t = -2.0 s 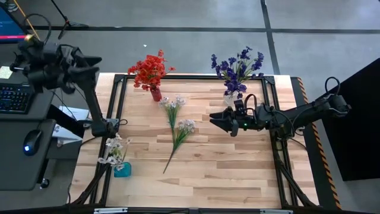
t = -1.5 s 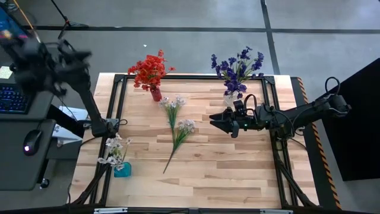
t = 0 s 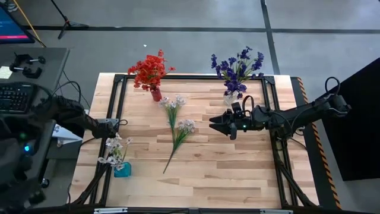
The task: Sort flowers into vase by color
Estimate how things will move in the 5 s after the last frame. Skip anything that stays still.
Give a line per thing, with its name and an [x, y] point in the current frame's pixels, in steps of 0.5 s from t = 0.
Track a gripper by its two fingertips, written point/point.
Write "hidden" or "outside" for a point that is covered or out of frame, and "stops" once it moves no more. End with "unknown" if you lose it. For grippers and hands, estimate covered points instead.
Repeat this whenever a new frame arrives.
white flower sprig with spreading blooms: [172, 113] [172, 113] [172, 113] [172, 113] [172, 113] [174, 108] [176, 103] [178, 97] [141, 110] [108, 133] [75, 157]
robot's left gripper: outside/[12, 195] [149, 24]/[160, 39] [174, 79]/[178, 86] [178, 116]/[183, 122] [170, 121]/[176, 123] [171, 125]/[176, 126] [175, 118]/[175, 118] [170, 114]/[170, 114] [142, 127]/[142, 127] [104, 151]/[104, 151] [85, 164]/[85, 164]
robot's right gripper: [209, 125]/[209, 120] [210, 135]/[209, 129] [216, 134]/[214, 128] [223, 122]/[220, 116] [221, 122]/[220, 115] [221, 121]/[220, 115] [221, 122]/[220, 115] [221, 122]/[220, 115] [219, 119]/[216, 113] [189, 136]/[187, 129] [174, 146]/[175, 138]

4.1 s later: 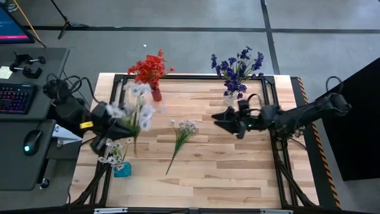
white flower sprig with spreading blooms: [134, 113] [102, 138] [69, 162] [80, 158] [90, 159] [99, 165] [108, 170] [118, 167] [119, 167] [116, 181] [106, 185]
robot's left gripper: [136, 132]/[136, 133] [100, 155]/[100, 155] [89, 165]/[89, 165] [96, 162]/[96, 162] [101, 171]/[101, 171] [111, 171]/[111, 171] [116, 171]/[116, 171] [123, 169]/[123, 169] [121, 171]/[120, 172] [122, 170]/[113, 177] [98, 178]/[84, 180]
robot's right gripper: [214, 122]/[212, 116] [183, 140]/[182, 132] [174, 147]/[175, 139] [175, 148]/[176, 141] [175, 143]/[177, 137] [175, 141]/[178, 135] stops

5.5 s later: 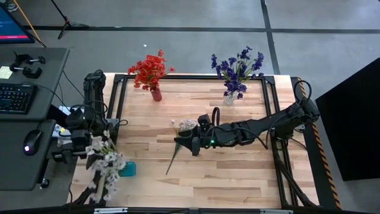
white flower sprig with spreading blooms: [104, 180] [103, 180] [104, 179] [106, 177] [106, 177] [107, 174] [108, 172] [108, 171] [107, 169] [108, 164] [109, 165]
small white flower sprig: [105, 152] [108, 155] [110, 152] [112, 142] [114, 139] [111, 145] [107, 147] [105, 147] [101, 151] stops
teal vase: [127, 169] [128, 170] [128, 170] [128, 170] [128, 170] [128, 170] [126, 169] [124, 167] [122, 167] [117, 170] [117, 170]
robot's left gripper: [85, 171]/[70, 173] [105, 179]/[93, 183] [100, 173]/[87, 176] [103, 159]/[90, 162] [103, 158]/[92, 162] [99, 175]/[88, 179] [90, 175]/[80, 179] [90, 175]/[82, 179] [78, 189]/[72, 194] [80, 186]/[74, 190] [82, 185]/[78, 189]
robot's right gripper: [175, 139]/[178, 134] [175, 141]/[178, 135] [175, 141]/[178, 135] [175, 141]/[178, 135] [175, 141]/[178, 135] [175, 142]/[178, 135] [175, 143]/[178, 136] [175, 143]/[178, 136] [175, 143]/[178, 136] [175, 145]/[178, 137] [147, 167]/[149, 158]

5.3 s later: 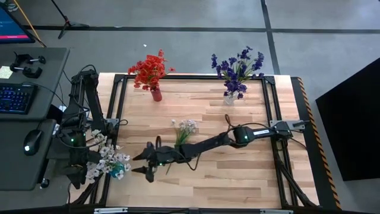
robot's left gripper: [82, 185]/[77, 189] [86, 184]/[82, 188] [59, 179]/[60, 179] [65, 171]/[66, 164] [92, 142]/[80, 139] [110, 113]/[104, 123] [117, 111]/[113, 122] [169, 123]/[167, 132] [187, 134]/[190, 139] [173, 140]/[178, 145] [175, 143]/[180, 148]
robot's right gripper: [131, 170]/[132, 160] [133, 168]/[133, 159] [133, 168]/[133, 159] [133, 171]/[134, 161] [133, 171]/[133, 162] [141, 142]/[141, 133] [170, 90]/[172, 78] [194, 85]/[198, 73] [207, 98]/[211, 87] [220, 98]/[225, 87] [221, 98]/[226, 87]

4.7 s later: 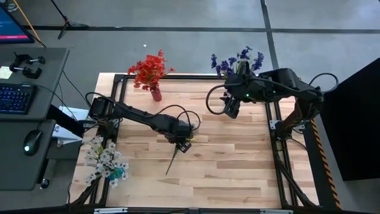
white flower sprig with clustered blooms: [181, 140] [180, 140] [178, 127] [166, 116] [121, 118] [108, 157] [137, 170] [166, 184] [157, 175] [147, 167] [139, 160]
small white flower sprig: [102, 154] [102, 154] [102, 154] [102, 154] [102, 154] [101, 154] [101, 154] [100, 154] [99, 156] [97, 158] [96, 159]
robot's left gripper: [175, 141]/[180, 145] [174, 144]/[179, 149] [179, 142]/[179, 142] [165, 123]/[165, 123] [133, 134]/[133, 134] [112, 173]/[112, 173] [159, 188]/[159, 188] [156, 182]/[156, 182] [145, 167]/[145, 167] [135, 166]/[135, 166] [134, 162]/[134, 162]
robot's right gripper: [221, 98]/[226, 87] [221, 98]/[226, 87] [221, 98]/[226, 87] [217, 96]/[223, 86] [206, 102]/[212, 92] [194, 111]/[200, 103] [199, 109]/[205, 101] [202, 110]/[207, 101] [200, 110]/[206, 101] stops

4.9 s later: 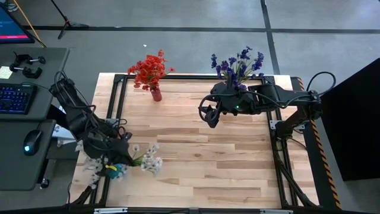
white flower sprig with spreading blooms: [107, 171] [107, 172] [105, 175] [101, 178] [95, 182] [94, 185] [96, 185] stops
white flower sprig with clustered blooms: [140, 160] [136, 159] [131, 160] [128, 158] [124, 158] [120, 157] [116, 156] [111, 158] [109, 160] [109, 163] [112, 162]
small white flower sprig: [96, 159] [97, 160] [94, 164] [92, 167] [89, 171] [89, 174] [92, 174] [95, 174] stops
robot's left gripper: [134, 164]/[134, 164] [132, 162]/[132, 162] [128, 162]/[128, 162] [125, 163]/[125, 163] [122, 164]/[122, 164] [119, 165]/[119, 165] [116, 169]/[116, 169] [113, 169]/[113, 169] stops

